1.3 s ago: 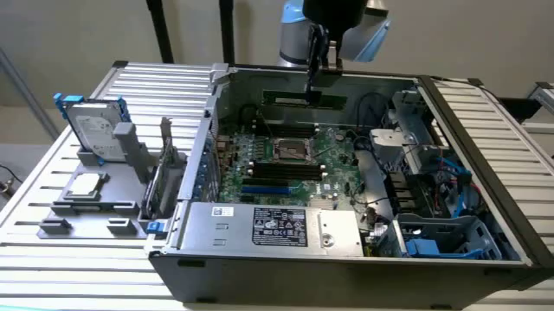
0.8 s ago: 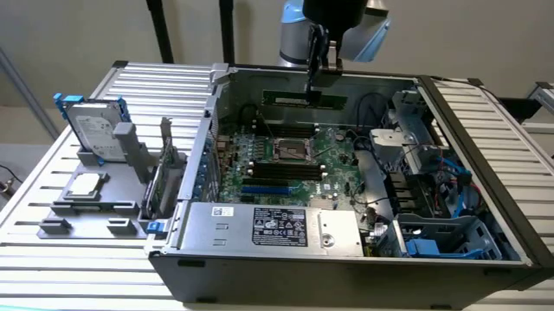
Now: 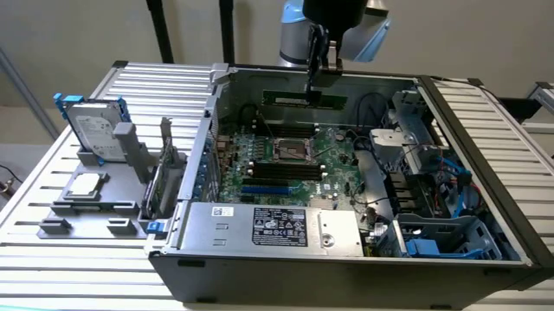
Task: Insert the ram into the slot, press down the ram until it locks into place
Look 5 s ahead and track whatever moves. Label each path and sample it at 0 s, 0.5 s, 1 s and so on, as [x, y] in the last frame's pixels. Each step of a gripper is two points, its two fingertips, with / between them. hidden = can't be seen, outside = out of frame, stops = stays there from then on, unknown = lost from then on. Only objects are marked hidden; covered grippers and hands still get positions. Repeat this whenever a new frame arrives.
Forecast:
green RAM stick: [304, 100] [298, 104] [293, 108] [288, 111] [288, 115] [288, 119] [290, 124] [291, 128] [293, 132] [293, 137] [293, 142]
gripper: [311, 100]/[311, 101] [306, 103]/[306, 104] [297, 107]/[297, 108] [295, 111]/[295, 112] [294, 116]/[294, 117] [294, 120]/[294, 121] [296, 125]/[296, 126] [297, 129]/[297, 130] [298, 133]/[299, 134] [299, 137]/[299, 138] [299, 143]/[299, 144]

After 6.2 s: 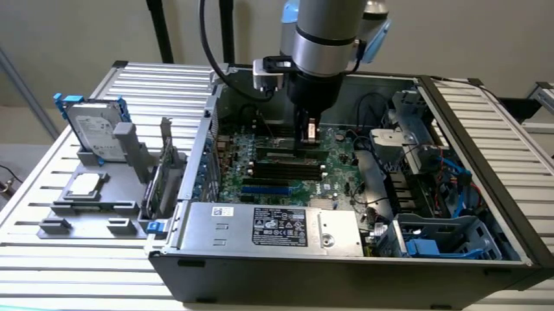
green RAM stick: [292, 155] [291, 159] [290, 163] [290, 165] stops
gripper: [298, 155]/[298, 156] [297, 159]/[297, 160] [297, 163]/[297, 164] [295, 167]/[295, 168] stops

